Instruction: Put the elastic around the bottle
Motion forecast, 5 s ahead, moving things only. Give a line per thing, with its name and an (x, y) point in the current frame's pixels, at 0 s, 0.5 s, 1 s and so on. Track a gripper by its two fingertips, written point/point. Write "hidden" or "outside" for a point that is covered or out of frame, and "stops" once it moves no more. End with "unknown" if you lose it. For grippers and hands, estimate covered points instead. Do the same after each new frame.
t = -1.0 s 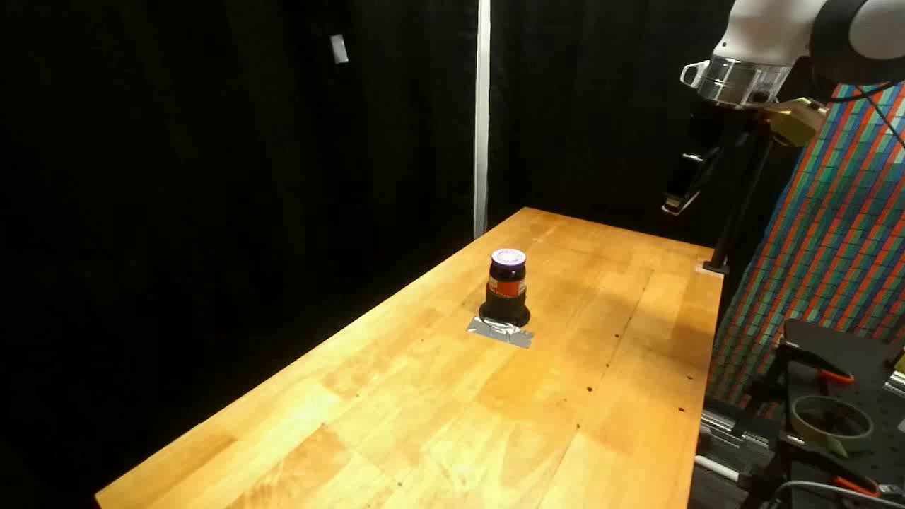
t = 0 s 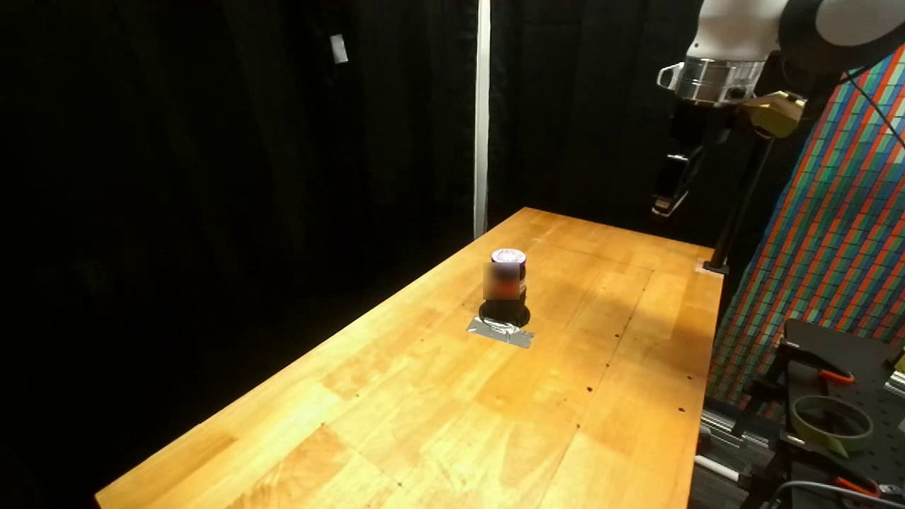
thin white elastic band: (669, 206) (580, 216) (527, 228) (502, 242) (496, 253) (500, 258) (505, 262) (511, 263) (515, 266) stops
gripper: (672, 200)/(657, 219) (588, 211)/(572, 227) (537, 227)/(517, 242) (512, 240)/(492, 256) (504, 252)/(485, 267) (511, 262)/(493, 278) (515, 257)/(496, 273) (527, 261)/(508, 275) (533, 262)/(514, 274) (542, 270)/(524, 281) (540, 282)/(527, 291)

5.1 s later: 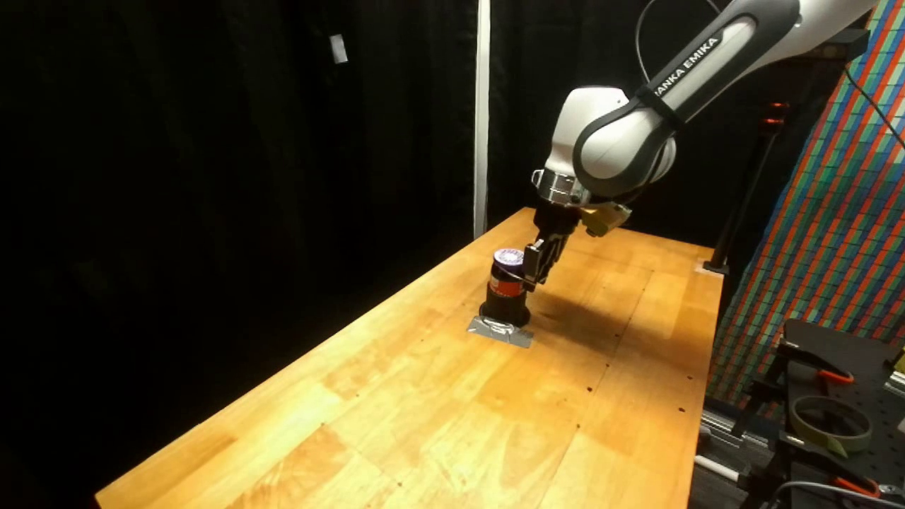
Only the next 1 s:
gripper: (540, 282)/(529, 290) (544, 278)/(542, 279) (538, 267)/(535, 268)

